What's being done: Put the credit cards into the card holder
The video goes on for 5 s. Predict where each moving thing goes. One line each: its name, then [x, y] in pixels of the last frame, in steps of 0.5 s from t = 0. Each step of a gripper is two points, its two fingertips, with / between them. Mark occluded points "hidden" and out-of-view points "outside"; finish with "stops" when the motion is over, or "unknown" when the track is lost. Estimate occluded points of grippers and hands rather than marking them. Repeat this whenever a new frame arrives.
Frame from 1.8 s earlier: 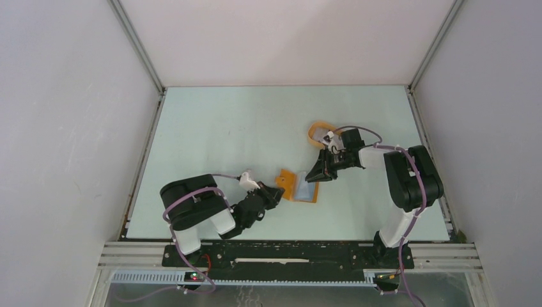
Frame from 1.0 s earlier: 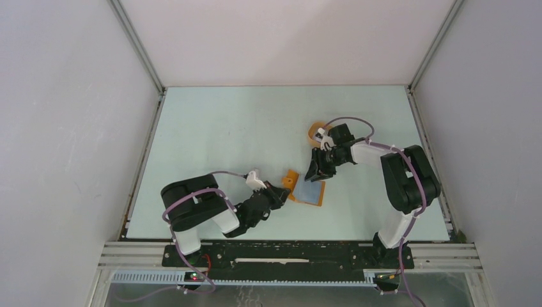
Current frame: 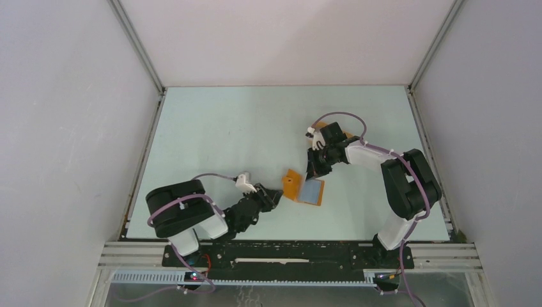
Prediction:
robot's left gripper: [278, 191]/[282, 190] [276, 186]/[282, 188] [308, 187]/[310, 189] [307, 192]/[309, 194] [292, 192]/[295, 193] [284, 186]/[287, 186] [279, 179]/[285, 179] [280, 180]/[284, 181] [284, 185]/[285, 185] stops
robot's right gripper: [306, 179]/[306, 179] [299, 181]/[303, 181] [298, 179]/[301, 179] [298, 179]/[301, 179] [298, 179]/[301, 179] [302, 179]/[302, 179] [301, 180]/[301, 180] [301, 180]/[301, 180] [300, 180]/[303, 179] [311, 158]/[314, 156] [318, 129]/[332, 117]

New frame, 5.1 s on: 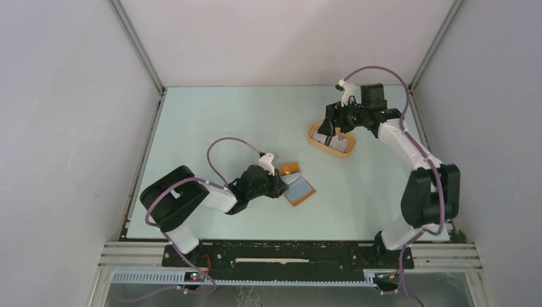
robot's right gripper: [320, 130]/[334, 125] [324, 129]/[335, 133] [322, 131]/[332, 137] [320, 128]/[328, 136] [316, 124]/[323, 132] [310, 126]/[317, 133] [313, 126]/[319, 132] [319, 125]/[324, 131] [323, 128]/[325, 132] [328, 129]/[330, 131] [330, 130]/[330, 130]

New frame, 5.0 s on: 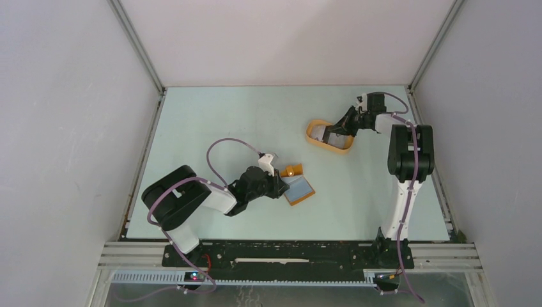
black credit card: [327, 134] [331, 132] [322, 149] [312, 160] [303, 167] [296, 170] [295, 170] [295, 174] [297, 177] [298, 179] [299, 181]
robot's left gripper: [287, 186]/[288, 186] [287, 186]/[288, 186] [288, 187]/[289, 187] [288, 187]/[289, 188] [288, 187]/[290, 188] [288, 187]/[289, 187] [287, 187]/[289, 188] [285, 189]/[286, 190] [279, 185]/[282, 187] [289, 198]/[292, 200] [290, 200]/[292, 201]
robot's right gripper: [331, 130]/[331, 130] [338, 124]/[338, 124] [330, 134]/[330, 134] [306, 176]/[306, 176] [299, 172]/[299, 172] [295, 165]/[295, 165] [293, 167]/[293, 167] [293, 168]/[293, 168] [294, 171]/[294, 171] [295, 172]/[295, 172] [296, 175]/[296, 175]

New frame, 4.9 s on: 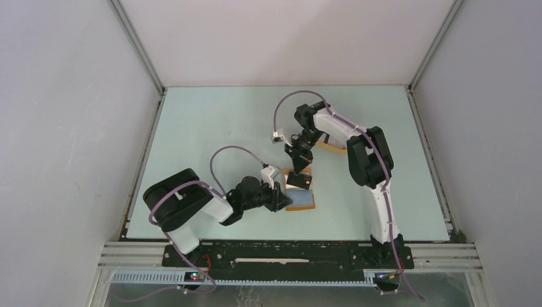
robot's left gripper: [290, 200]/[292, 201] [291, 200]/[292, 201] [285, 198]/[288, 199] [279, 193]/[282, 194] [281, 187]/[284, 188] [284, 186]/[287, 187] [283, 185]/[286, 186] [281, 194]/[285, 196] [275, 213]/[280, 212] [278, 215]/[283, 213] [286, 211]/[289, 209]
robot's right gripper: [296, 174]/[296, 174] [297, 178]/[297, 178] [298, 180]/[298, 180] [299, 183]/[299, 183] [299, 182]/[299, 182] [296, 179]/[296, 179] [296, 180]/[296, 180] [298, 180]/[298, 180] [300, 179]/[300, 179] [306, 176]/[306, 176] [310, 176]/[310, 176]

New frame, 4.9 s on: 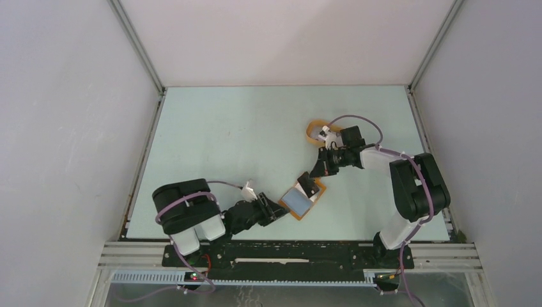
black credit card: [308, 184] [308, 184] [306, 184] [306, 186] [307, 188] [309, 192] [306, 194] [303, 196] [300, 198] stops
robot's left gripper: [285, 212]/[289, 209] [287, 208]/[291, 206] [286, 205]/[289, 202] [285, 202]/[287, 200] stops
robot's right gripper: [310, 176]/[310, 176] [310, 176]/[310, 176] [308, 176]/[308, 176] [307, 179]/[307, 179] [309, 181]/[309, 181] [311, 184]/[311, 184] [311, 188]/[311, 188] [307, 190]/[307, 190] [301, 192]/[301, 192] [298, 192]/[301, 193] [292, 195]/[301, 194]

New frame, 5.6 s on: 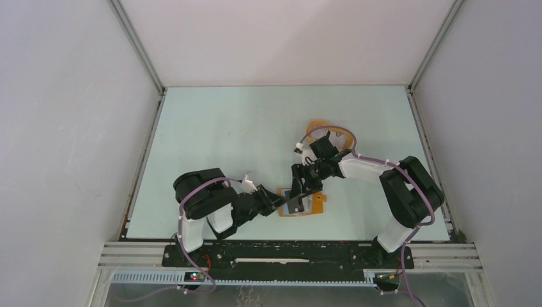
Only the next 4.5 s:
robot's right gripper: [290, 198]/[299, 197] [290, 198]/[299, 198] [288, 201]/[299, 199] [287, 203]/[298, 201] [289, 197]/[299, 197] [289, 187]/[299, 185] [291, 197]/[301, 196] [291, 200]/[300, 199] [288, 199]/[295, 200] [288, 196]/[294, 198]

